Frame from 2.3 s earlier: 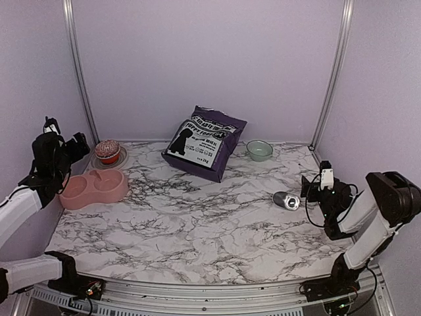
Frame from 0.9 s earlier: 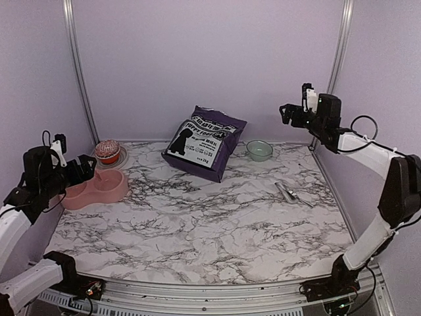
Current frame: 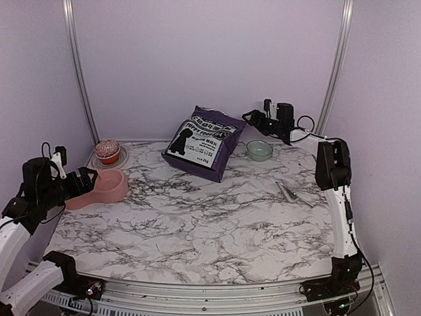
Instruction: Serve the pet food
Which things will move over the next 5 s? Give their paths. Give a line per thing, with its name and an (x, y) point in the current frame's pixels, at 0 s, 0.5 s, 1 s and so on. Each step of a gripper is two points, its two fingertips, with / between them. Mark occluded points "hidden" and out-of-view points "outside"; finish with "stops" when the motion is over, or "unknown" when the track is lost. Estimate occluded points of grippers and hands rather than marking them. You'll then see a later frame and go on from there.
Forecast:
purple puppy food bag: (204, 143) (203, 143) (202, 143) (197, 142) (185, 148) (197, 161) (211, 173) stops
robot's left gripper: (76, 181)/(96, 173) (77, 182)/(97, 174) (77, 182)/(98, 174) (77, 181)/(97, 173) (76, 181)/(96, 173) (73, 181)/(94, 172) (78, 182)/(98, 174) (79, 183)/(99, 175) (93, 185)/(109, 176) (132, 189)/(146, 185) (165, 197)/(179, 194)
robot's right gripper: (243, 117)/(254, 125) (234, 121)/(240, 127) (234, 121)/(235, 122) (228, 116)/(228, 116) (206, 122)/(206, 122) (224, 146)/(224, 146) (231, 158)/(235, 156) (222, 160)/(233, 152) (225, 142)/(239, 133) (245, 118)/(255, 117) (252, 160)/(257, 161)

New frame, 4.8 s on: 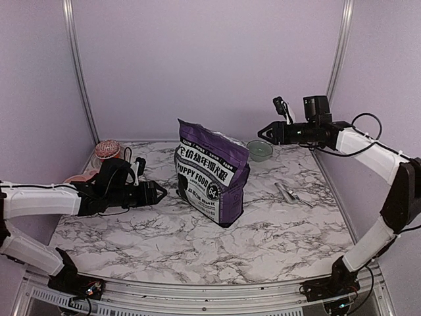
purple puppy food bag: (211, 173) (211, 173) (201, 178) (198, 181) stops
robot's left gripper: (152, 195)/(166, 192) (169, 201)/(183, 198) (170, 214)/(184, 211) (165, 214)/(179, 212) (157, 178)/(174, 174) (164, 153)/(181, 147) (169, 152)/(185, 145) (173, 153)/(187, 147) (165, 180)/(177, 176) (168, 161)/(180, 153) (184, 152)/(194, 143)
robot's right gripper: (258, 135)/(266, 135) (241, 176)/(246, 176) (225, 192)/(229, 191) (221, 201)/(225, 199) (228, 144)/(237, 141) (224, 115)/(232, 114) (205, 121)/(212, 120) (195, 139)/(199, 138) (199, 143)/(199, 143) (198, 145)/(198, 145) (199, 147)/(199, 147)

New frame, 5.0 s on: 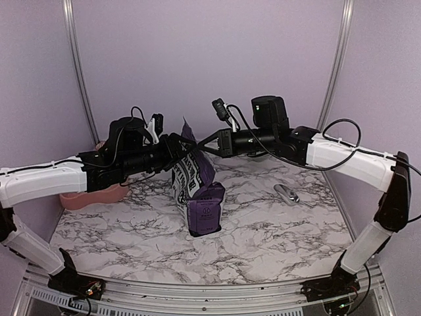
robot's left gripper: (185, 153)/(195, 144) (187, 151)/(196, 142) (191, 147)/(199, 139) (195, 145)/(200, 140) (196, 143)/(198, 141) (194, 148)/(201, 141) (198, 145)/(200, 144) stops
robot's right gripper: (199, 147)/(199, 147) (200, 148)/(201, 148) (206, 152)/(209, 151) (206, 153)/(206, 153) (208, 152)/(208, 152) (207, 152)/(207, 152) (207, 152)/(207, 152) (205, 150)/(212, 149) (196, 144)/(205, 141) (202, 144)/(202, 144) (205, 145)/(205, 145)

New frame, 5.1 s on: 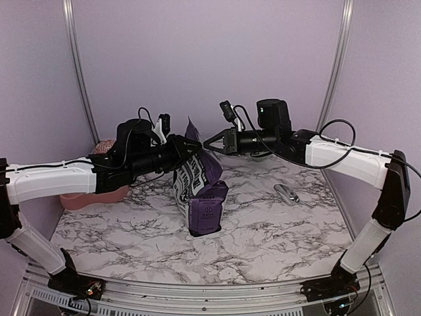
robot's left gripper: (195, 149)/(200, 145) (188, 143)/(198, 134) (194, 143)/(199, 139) (195, 143)/(200, 140) (201, 140)/(201, 139) (201, 139)/(201, 139) (198, 144)/(198, 143) (197, 143)/(197, 143) (200, 140)/(200, 140) stops
robot's right gripper: (205, 145)/(205, 145) (205, 145)/(205, 145) (205, 145)/(205, 145) (205, 145)/(205, 145) (205, 146)/(207, 147) (198, 141)/(210, 139) (200, 139)/(201, 139) (211, 136)/(213, 136) (194, 125)/(210, 125) (197, 134)/(204, 134) (201, 134)/(204, 134)

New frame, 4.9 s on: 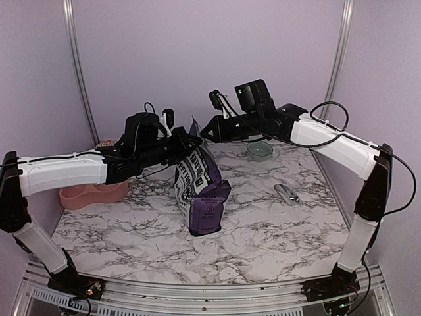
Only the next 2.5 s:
robot's left gripper: (200, 141)/(201, 141) (200, 141)/(200, 140) (188, 146)/(196, 140) (139, 140)/(161, 131) (81, 175)/(106, 172) (76, 178)/(98, 174)
robot's right gripper: (203, 134)/(205, 134) (203, 132)/(211, 131) (223, 149)/(241, 142) (257, 149)/(281, 144) (292, 177)/(317, 175) (299, 180)/(323, 177)

